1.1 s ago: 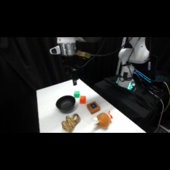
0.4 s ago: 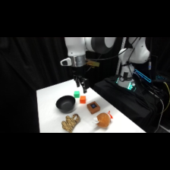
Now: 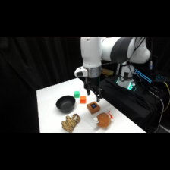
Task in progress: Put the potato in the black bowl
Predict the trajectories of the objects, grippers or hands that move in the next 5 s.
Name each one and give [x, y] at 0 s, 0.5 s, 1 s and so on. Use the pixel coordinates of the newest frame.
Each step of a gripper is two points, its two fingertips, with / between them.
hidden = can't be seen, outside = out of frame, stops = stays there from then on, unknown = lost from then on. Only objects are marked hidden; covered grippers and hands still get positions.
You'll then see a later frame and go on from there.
brown plush potato with red hat: [104, 120] [104, 120] [104, 120] [105, 123] [105, 125] [100, 118] [85, 104] [68, 94] [63, 95] [64, 99] [64, 97]
gripper: [89, 94]/[98, 101] [97, 102]/[108, 109] [99, 110]/[110, 117] [100, 117]/[111, 124] [103, 122]/[108, 126] [100, 117]/[100, 118] [85, 105]/[85, 105] [69, 95]/[69, 95] [64, 96]/[64, 96] [65, 99]/[65, 100] [64, 94]/[65, 99]

